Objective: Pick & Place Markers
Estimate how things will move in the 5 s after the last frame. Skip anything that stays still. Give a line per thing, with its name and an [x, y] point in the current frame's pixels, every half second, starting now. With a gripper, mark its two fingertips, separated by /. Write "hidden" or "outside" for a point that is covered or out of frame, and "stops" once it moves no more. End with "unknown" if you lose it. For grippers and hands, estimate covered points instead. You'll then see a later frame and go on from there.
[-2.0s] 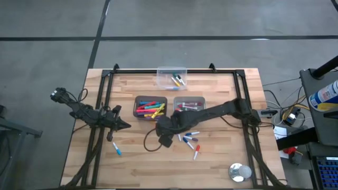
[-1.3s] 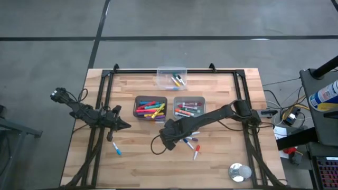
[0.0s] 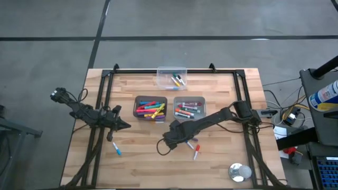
robot's right gripper: [178, 137]/[181, 134] [174, 141]/[176, 139] [167, 144]/[168, 144] [159, 146]/[160, 145] [162, 147]/[164, 143] [165, 146]/[166, 142] [166, 146]/[167, 143] [167, 146]/[168, 143] [166, 146]/[166, 145] [165, 137]/[166, 136] [170, 102]/[170, 101]

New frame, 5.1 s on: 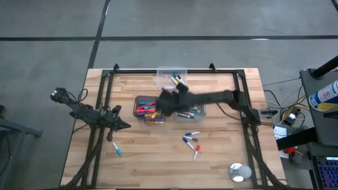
robot's right gripper: [171, 95]/[172, 95] [172, 84]/[173, 83] [170, 84]/[174, 81] [169, 103]/[172, 99] [171, 130]/[173, 127] [186, 143]/[188, 140] [188, 146]/[191, 143] [187, 147]/[188, 146] [180, 148]/[181, 147] [165, 134]/[165, 133] [166, 95]/[167, 94]

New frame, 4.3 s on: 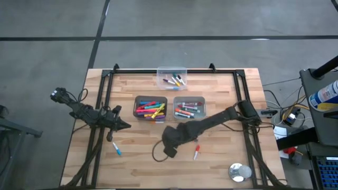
robot's right gripper: [171, 143]/[171, 142] [165, 110]/[166, 109] [173, 78]/[173, 77] [175, 78]/[176, 78] [174, 81]/[177, 78] [173, 95]/[175, 91] [175, 128]/[176, 123] [185, 148]/[188, 145] [195, 156]/[198, 155] [195, 153]/[198, 153] [197, 153]/[198, 153]

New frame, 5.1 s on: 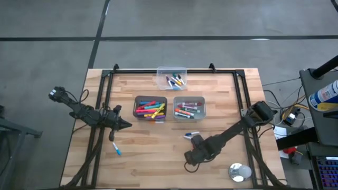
red-capped white marker: [195, 150] [176, 142] [160, 126] [158, 133] [155, 136] [156, 137] [157, 140] [157, 145] hidden hidden hidden
robot's right gripper: [196, 152]/[197, 152] [177, 144]/[177, 144] [163, 120]/[163, 120] [154, 131]/[154, 131] [154, 138]/[155, 134] [155, 139]/[156, 136] [158, 142]/[158, 140] [155, 149]/[155, 148] [159, 121]/[159, 120] [166, 91]/[167, 90] [170, 79]/[172, 77]

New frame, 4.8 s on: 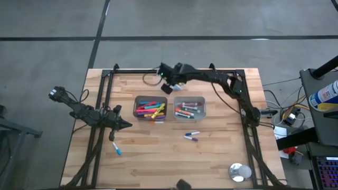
robot's right gripper: [170, 80]/[171, 79] [170, 83]/[174, 78] [166, 86]/[170, 81] [157, 108]/[159, 103] [151, 132]/[152, 126] [157, 130]/[158, 124] [156, 125]/[157, 120] [156, 126]/[157, 122] [154, 125]/[154, 121] [159, 125]/[160, 121] [160, 126]/[161, 122]

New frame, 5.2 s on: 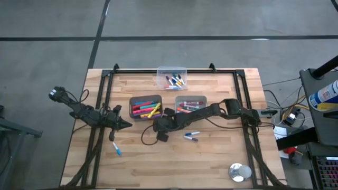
orange-capped white marker: [157, 122] [157, 122] [157, 122] [157, 123] [156, 123] [153, 132] hidden hidden hidden hidden hidden
robot's right gripper: [160, 128]/[161, 124] [159, 134]/[160, 132] [159, 139]/[160, 137] [155, 132]/[158, 128] [157, 132]/[159, 130] [155, 134]/[156, 133] [152, 132]/[152, 131] [157, 119]/[157, 118] [162, 106]/[163, 106] [170, 85]/[171, 85] [173, 79]/[175, 77]

